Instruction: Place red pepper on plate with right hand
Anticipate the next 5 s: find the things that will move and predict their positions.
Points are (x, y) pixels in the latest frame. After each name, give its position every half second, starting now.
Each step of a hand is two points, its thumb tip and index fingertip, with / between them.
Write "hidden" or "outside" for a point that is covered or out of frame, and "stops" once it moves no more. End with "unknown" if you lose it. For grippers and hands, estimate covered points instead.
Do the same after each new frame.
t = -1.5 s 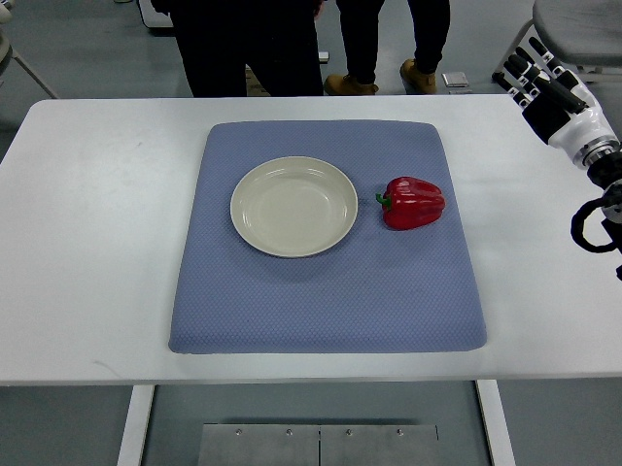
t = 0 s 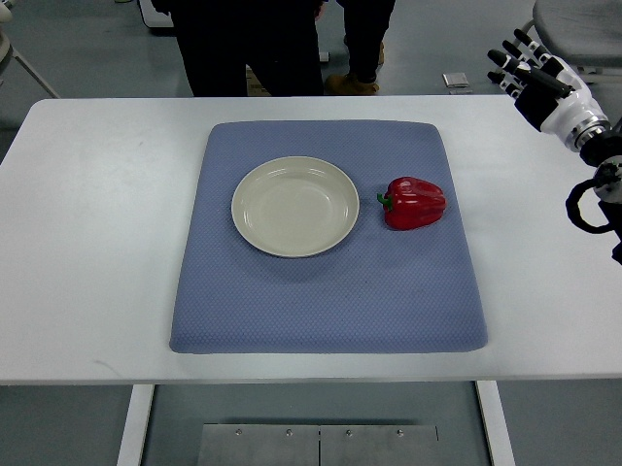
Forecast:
red bell pepper: (413, 203) (413, 203) (413, 203) (413, 203) (413, 203) (413, 204) (407, 199) (374, 153) (278, 171) (317, 157) (304, 170)
right robot hand: (518, 71)/(516, 32) (461, 130)/(447, 75) (404, 190)/(378, 117) (401, 204)/(370, 136) (403, 224)/(368, 159) (403, 232)/(372, 176) (388, 214)/(371, 186) (355, 169)/(335, 137) (256, 191)/(232, 158) (294, 167)/(281, 137) (285, 174)/(273, 145)

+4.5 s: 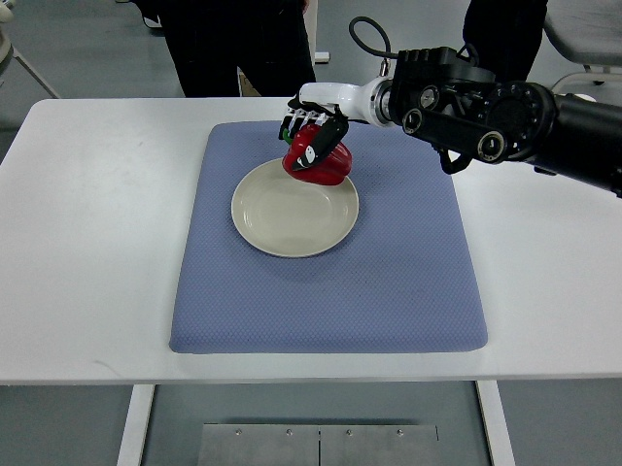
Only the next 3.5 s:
red bell pepper: (317, 156) (305, 170) (292, 183) (284, 194) (287, 199) stops
right robot hand: (294, 167)/(281, 137) (285, 174)/(273, 145) (276, 181)/(266, 154) (269, 185)/(258, 156) (266, 177)/(254, 138) (316, 150)/(306, 113) (380, 117)/(373, 88) (431, 91)/(427, 67)

